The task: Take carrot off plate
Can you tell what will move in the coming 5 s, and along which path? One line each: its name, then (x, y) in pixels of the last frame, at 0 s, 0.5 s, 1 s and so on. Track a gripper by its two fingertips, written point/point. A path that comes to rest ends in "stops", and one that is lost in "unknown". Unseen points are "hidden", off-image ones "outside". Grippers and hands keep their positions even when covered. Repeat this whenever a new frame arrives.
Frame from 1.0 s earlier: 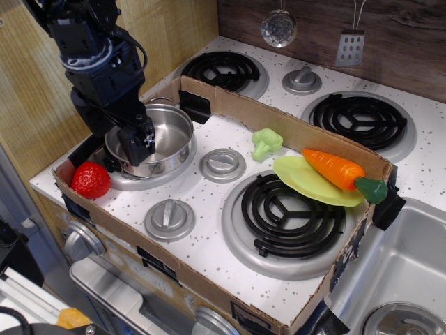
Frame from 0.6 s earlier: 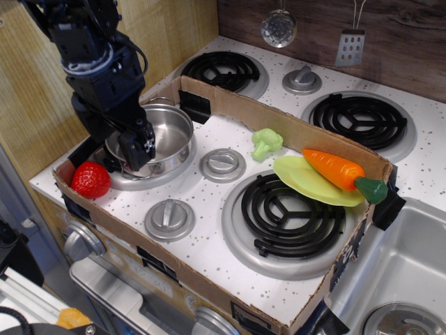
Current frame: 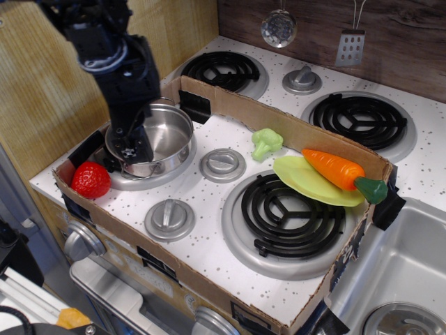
orange toy carrot: (344, 174) (344, 174) (344, 174) (344, 174) (344, 174) (344, 174) (344, 174) (344, 174) (344, 174) (346, 171) (346, 156)
black robot gripper: (138, 163)/(132, 131) (179, 156)/(197, 123) (226, 147)/(252, 116) (256, 151)/(296, 122) (263, 143)/(308, 124) (273, 153)/(310, 129) (290, 161)/(326, 135) (315, 174)/(354, 150) (340, 194)/(378, 168) (340, 197)/(370, 174) (348, 183)/(369, 161)

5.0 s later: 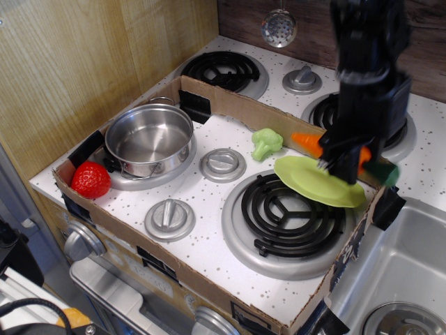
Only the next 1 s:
orange toy carrot: (346, 156) (290, 166) (229, 222)
black robot gripper: (348, 183)/(369, 161) (291, 197)/(315, 172) (220, 259)/(247, 230)

